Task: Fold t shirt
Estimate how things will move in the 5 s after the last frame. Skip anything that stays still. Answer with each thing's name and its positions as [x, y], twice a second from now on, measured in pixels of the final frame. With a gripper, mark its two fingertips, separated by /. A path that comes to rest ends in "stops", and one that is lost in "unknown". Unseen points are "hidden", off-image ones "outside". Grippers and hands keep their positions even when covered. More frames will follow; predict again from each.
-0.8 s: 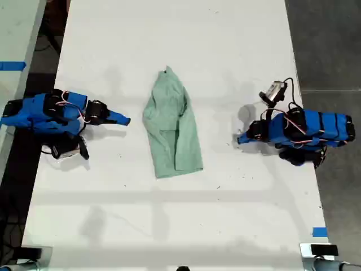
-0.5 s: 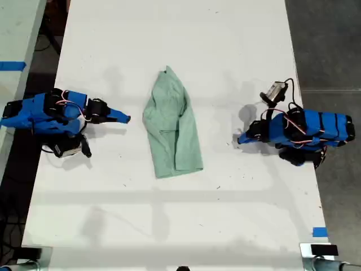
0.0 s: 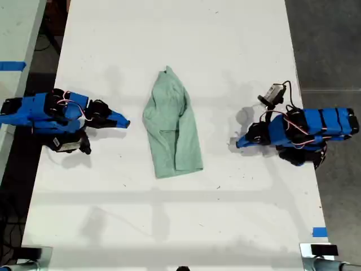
green t-shirt: [172, 127] [172, 127] [171, 131] [170, 134] [169, 126] [168, 108] [163, 102] stops
robot's left gripper: [129, 125]/[129, 125] [150, 157]/[159, 154] [161, 170]/[169, 170] [170, 175]/[170, 175] [158, 163]/[158, 163] [154, 91]/[155, 90] [127, 58]/[128, 58] [119, 87]/[119, 86] [126, 131]/[127, 130] [124, 134]/[125, 134] [124, 134]/[125, 134]
robot's right gripper: [240, 146]/[240, 146] [215, 153]/[208, 153] [205, 152]/[195, 152] [198, 157]/[196, 157] [183, 144]/[181, 144] [180, 89]/[178, 88] [214, 64]/[205, 54] [233, 98]/[232, 97] [235, 139]/[234, 139] [241, 143]/[237, 142] [241, 143]/[237, 142]

